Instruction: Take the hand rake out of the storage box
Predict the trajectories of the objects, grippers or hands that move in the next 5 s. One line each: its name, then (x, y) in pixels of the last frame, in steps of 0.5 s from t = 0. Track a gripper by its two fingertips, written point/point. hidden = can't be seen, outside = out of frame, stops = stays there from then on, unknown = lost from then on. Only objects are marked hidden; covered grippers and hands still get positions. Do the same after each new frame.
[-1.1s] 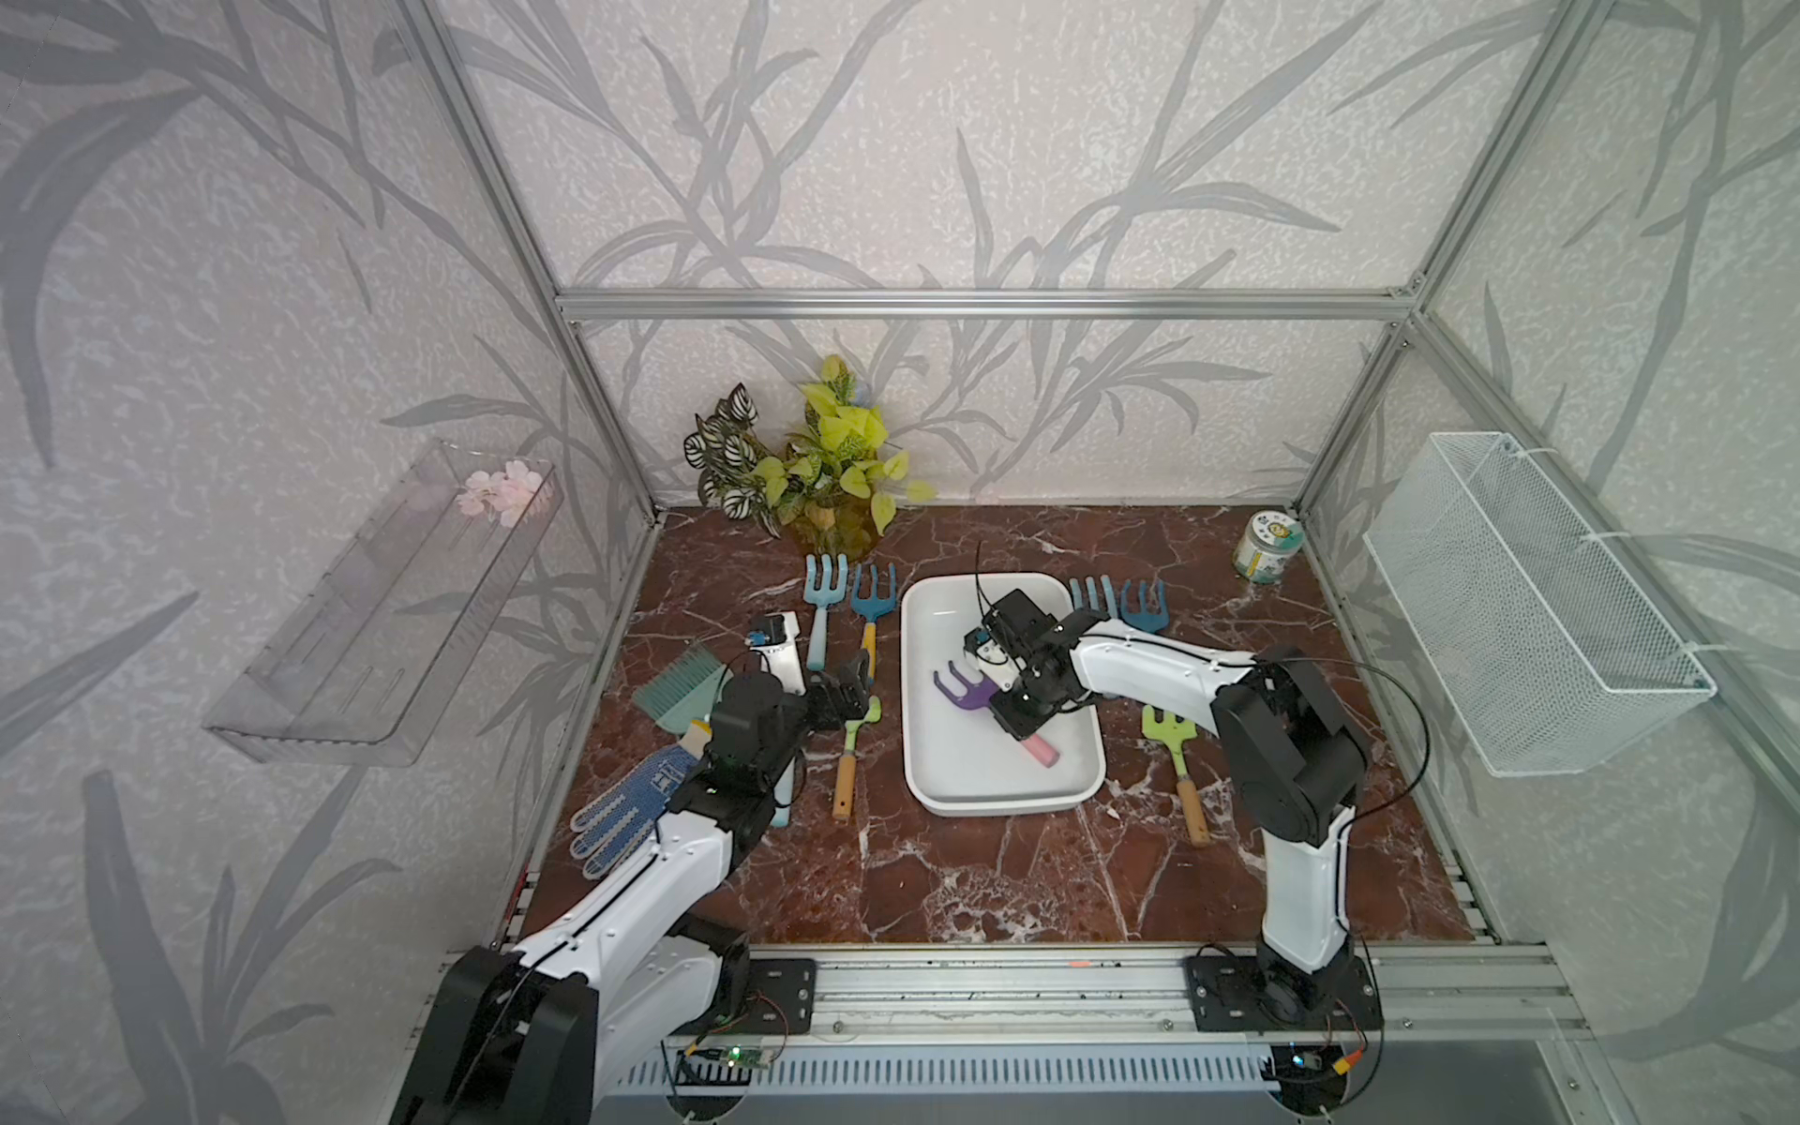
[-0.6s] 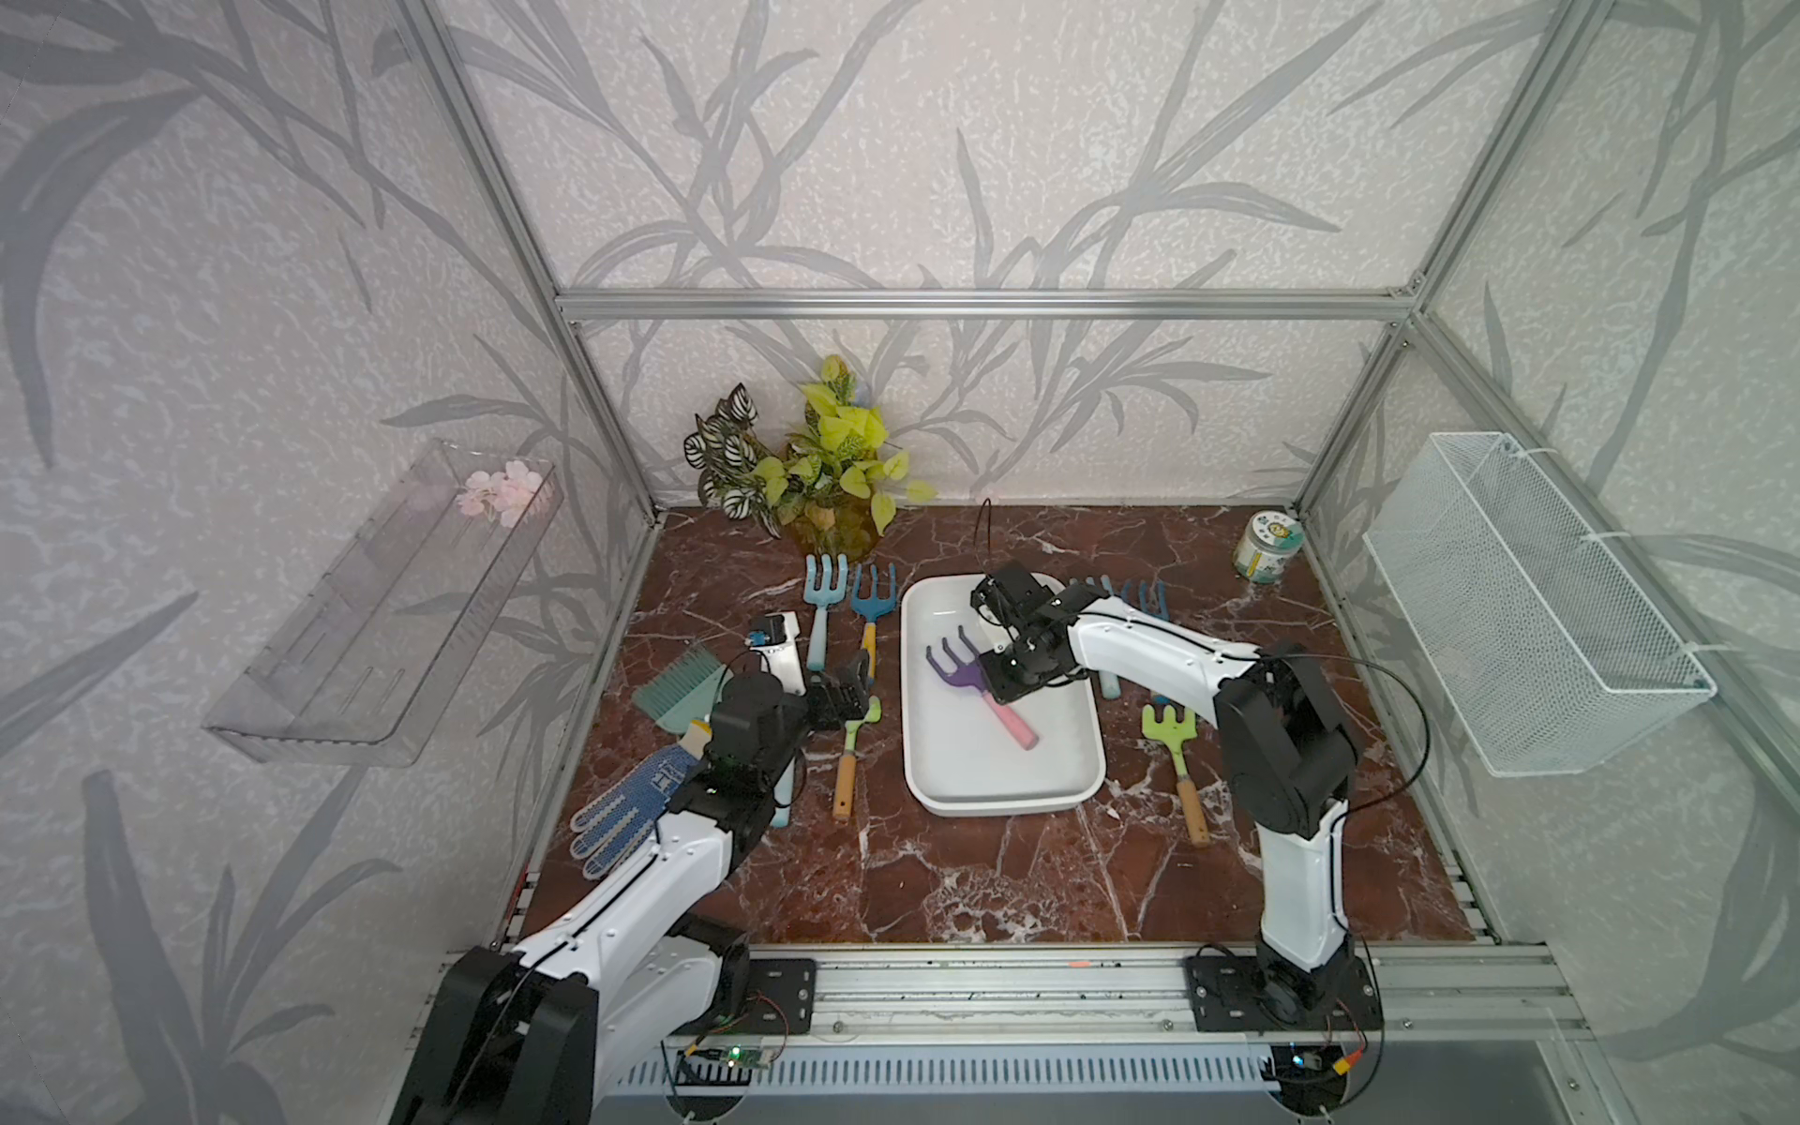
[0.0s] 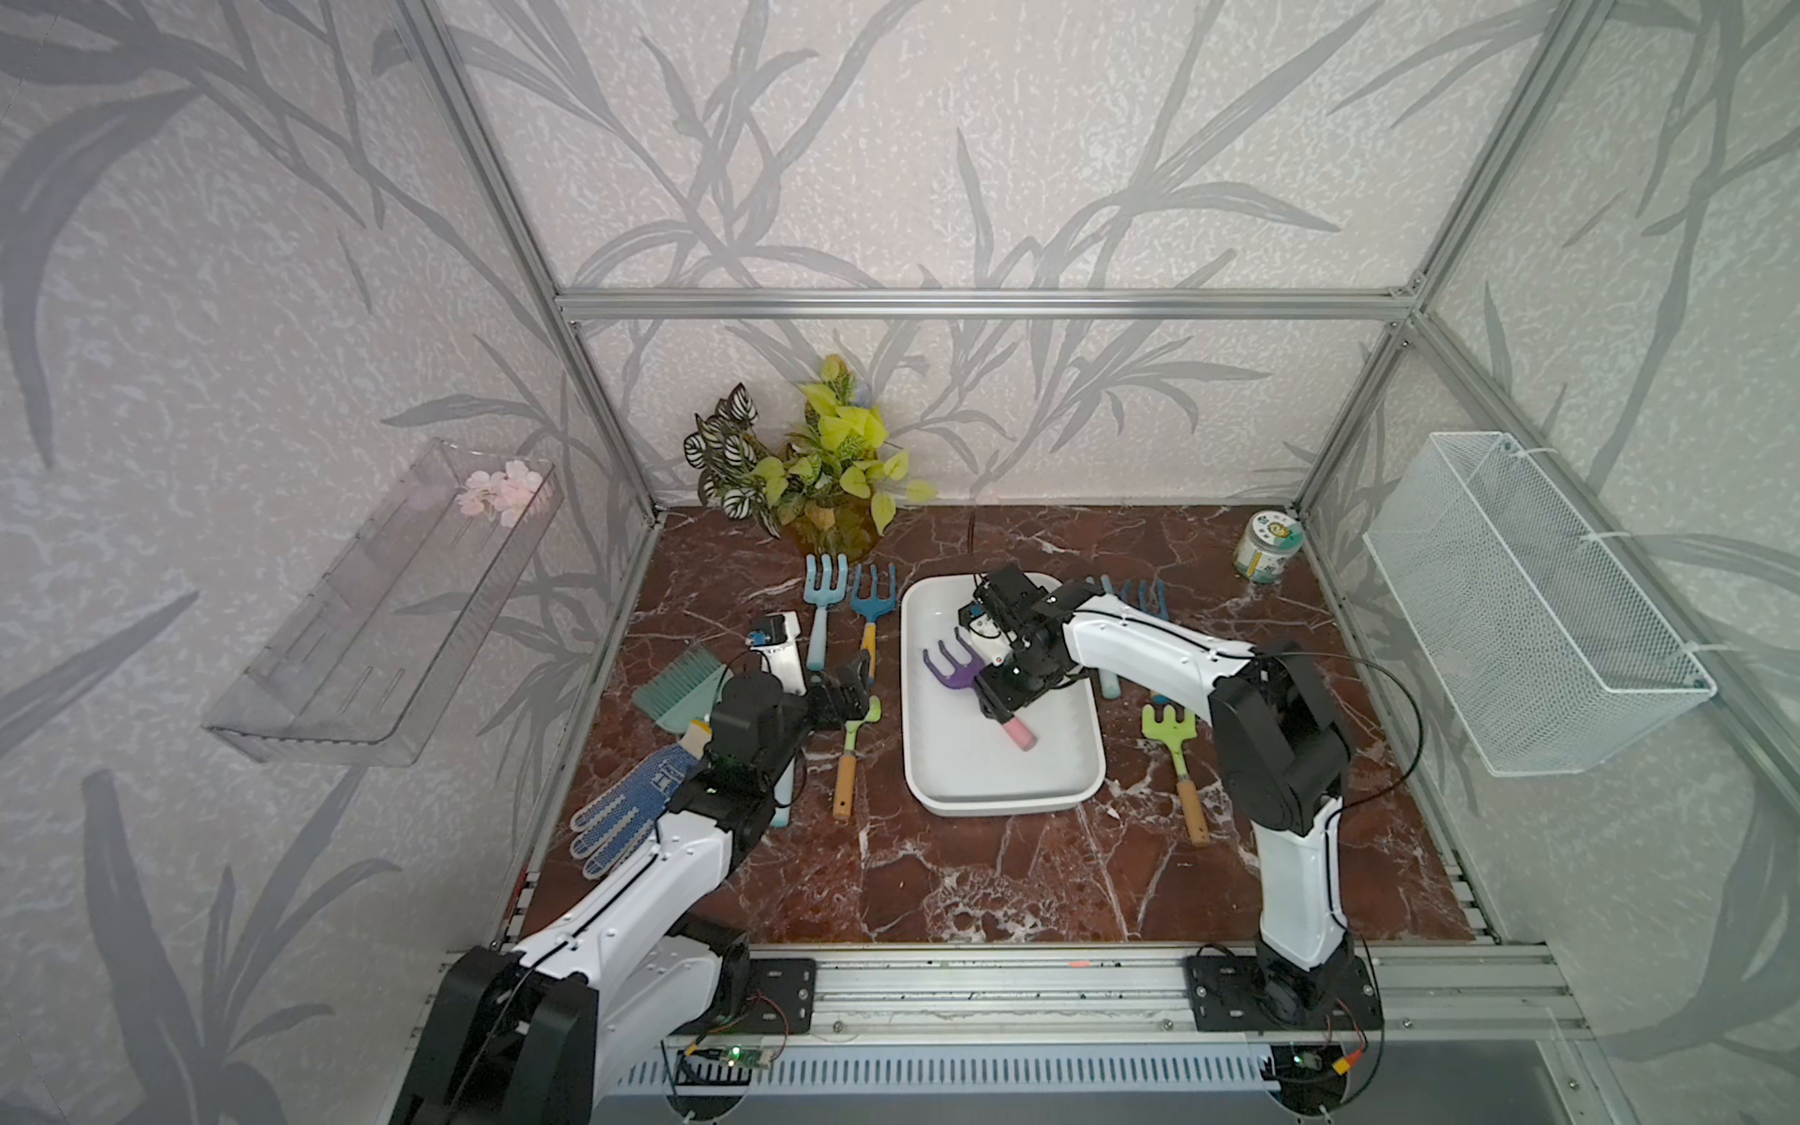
purple hand rake with pink handle: (982, 689) (982, 692) (982, 692) (985, 695) (1003, 687) (1027, 647) (1092, 685) (1153, 723) (1149, 757) (1140, 783) (1129, 788)
robot's right gripper: (981, 710)/(1012, 689) (977, 717)/(1002, 695) (983, 721)/(999, 706) (990, 718)/(999, 710) (1004, 703)/(1014, 697) (1028, 674)/(1039, 671) (1109, 700)/(1122, 699) (1152, 751)/(1166, 750) (1151, 780)/(1165, 779) (1137, 810)/(1152, 808) (1119, 811)/(1133, 809)

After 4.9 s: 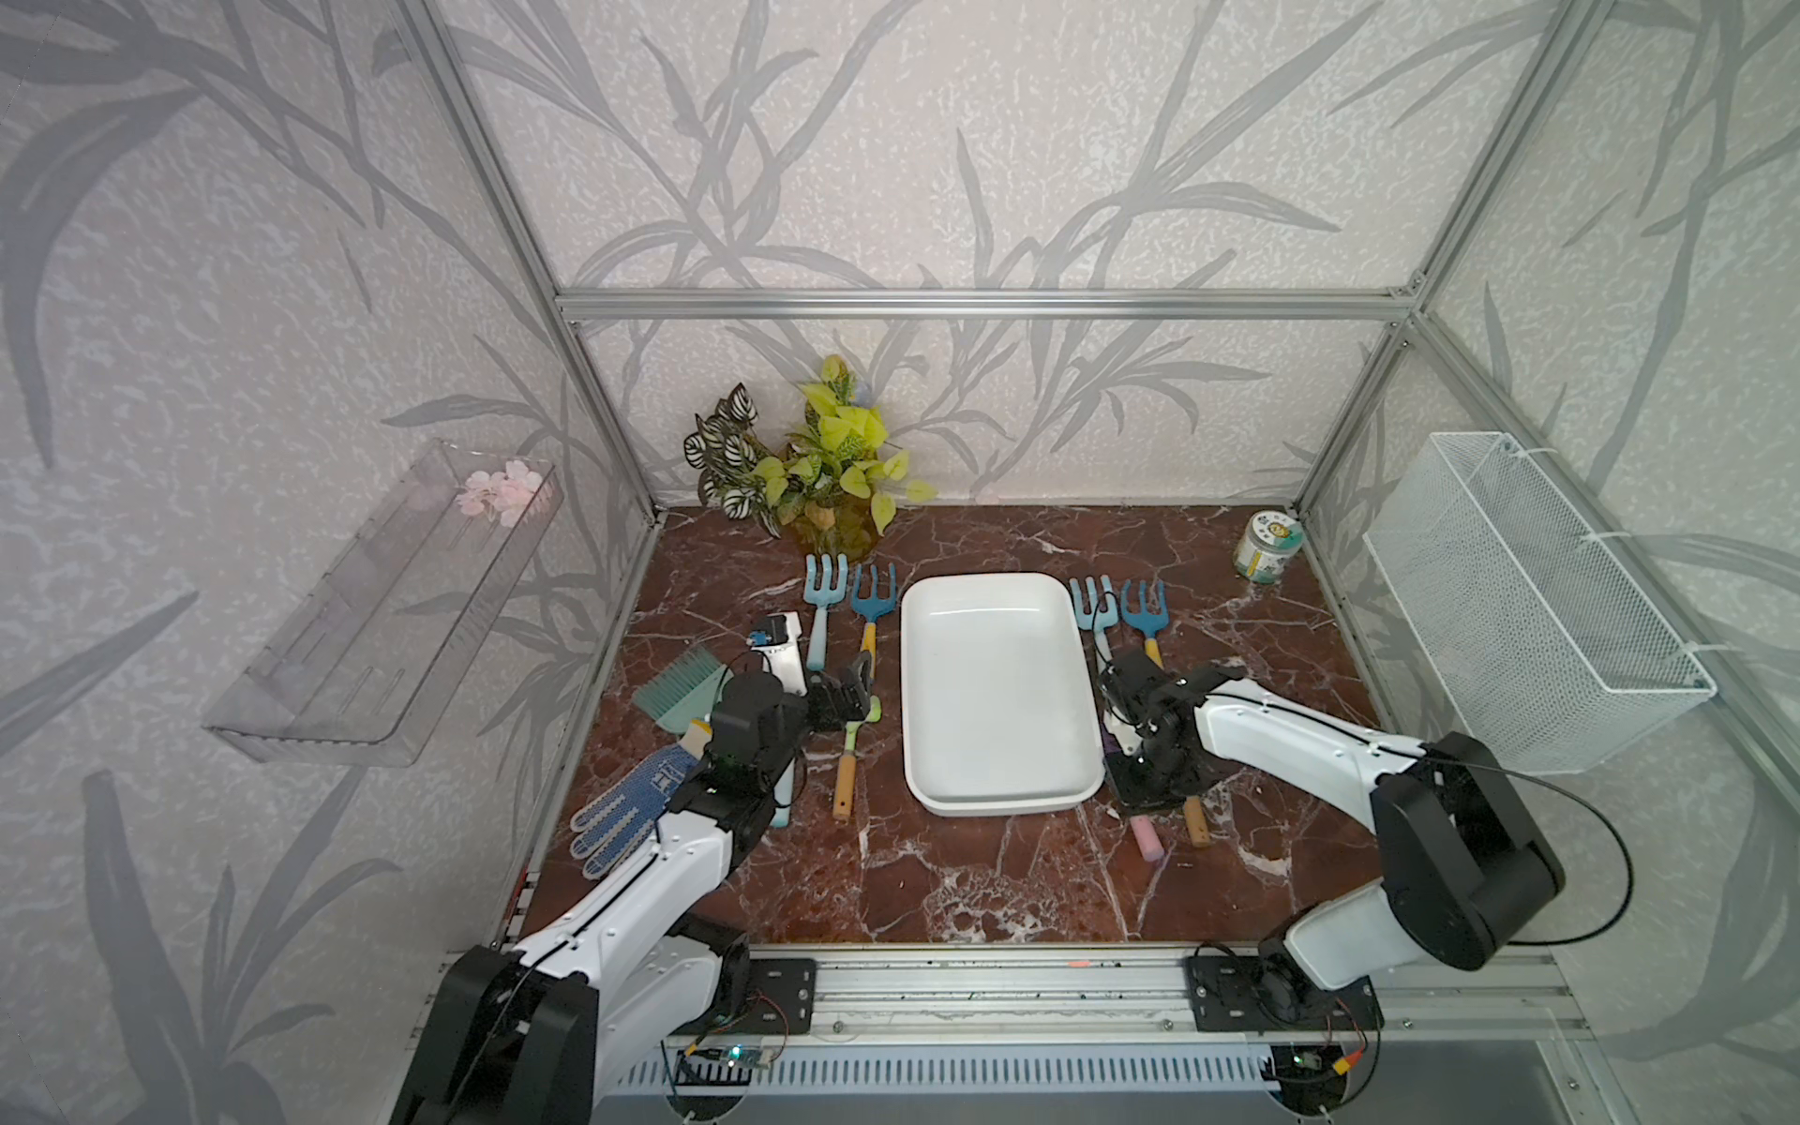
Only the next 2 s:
robot's left gripper: (802, 658)/(867, 655) (789, 653)/(858, 649) (736, 653)/(810, 652) (703, 660)/(774, 652) (710, 655)/(780, 647)
robot's right gripper: (1121, 811)/(1135, 809) (1107, 795)/(1159, 787) (1147, 688)/(1221, 680) (1174, 664)/(1242, 662) (1166, 652)/(1234, 651)

